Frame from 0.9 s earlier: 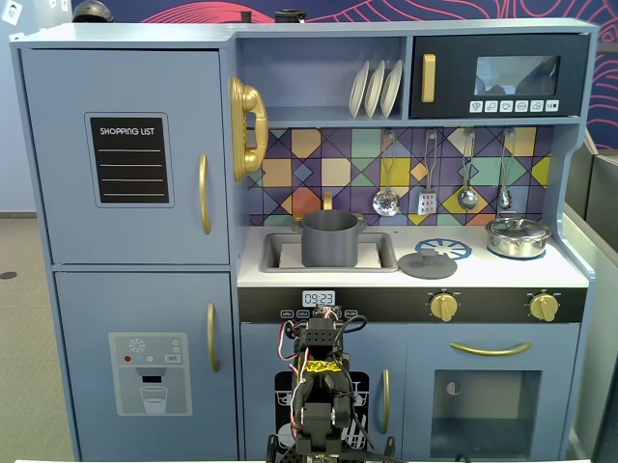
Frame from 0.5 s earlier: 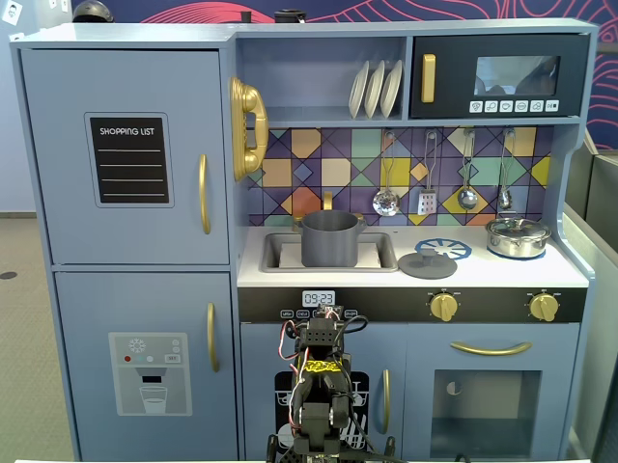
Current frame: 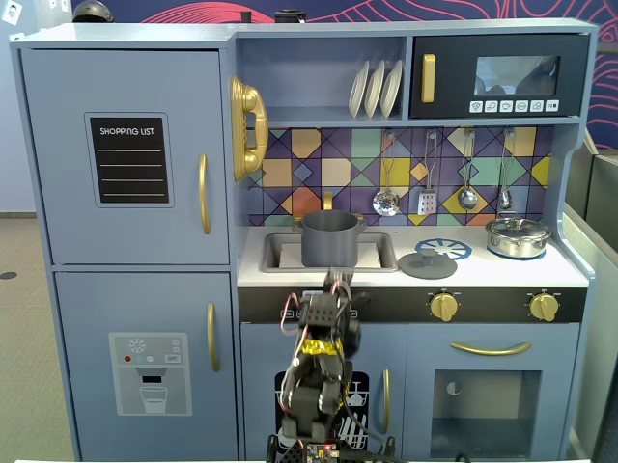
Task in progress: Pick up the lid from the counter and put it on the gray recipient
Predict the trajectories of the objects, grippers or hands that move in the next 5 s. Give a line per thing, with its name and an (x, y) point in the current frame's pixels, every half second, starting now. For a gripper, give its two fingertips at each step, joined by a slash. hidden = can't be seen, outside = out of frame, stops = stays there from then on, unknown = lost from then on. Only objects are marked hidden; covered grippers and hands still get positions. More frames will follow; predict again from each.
gray pot lid: (428, 264) (428, 264) (428, 264) (428, 264) (430, 263) (425, 237) (376, 201) (336, 202) (331, 212) stops
black robot gripper: (337, 319)/(348, 321) (384, 269)/(402, 271) (408, 260)/(428, 262) (420, 255)/(441, 258) (424, 253)/(439, 255) (419, 227)/(431, 229) (370, 191)/(382, 192) (330, 192)/(342, 193) (324, 203)/(336, 204) stops

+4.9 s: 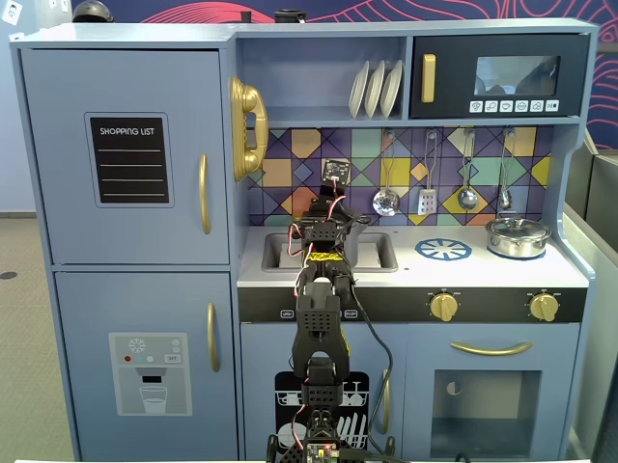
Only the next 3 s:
black robot gripper: (325, 206)/(337, 207) (323, 207)/(339, 208) (319, 208)/(339, 209) (310, 227)/(329, 227) (318, 302)/(330, 303) (318, 336)/(327, 336) (319, 341)/(328, 341)

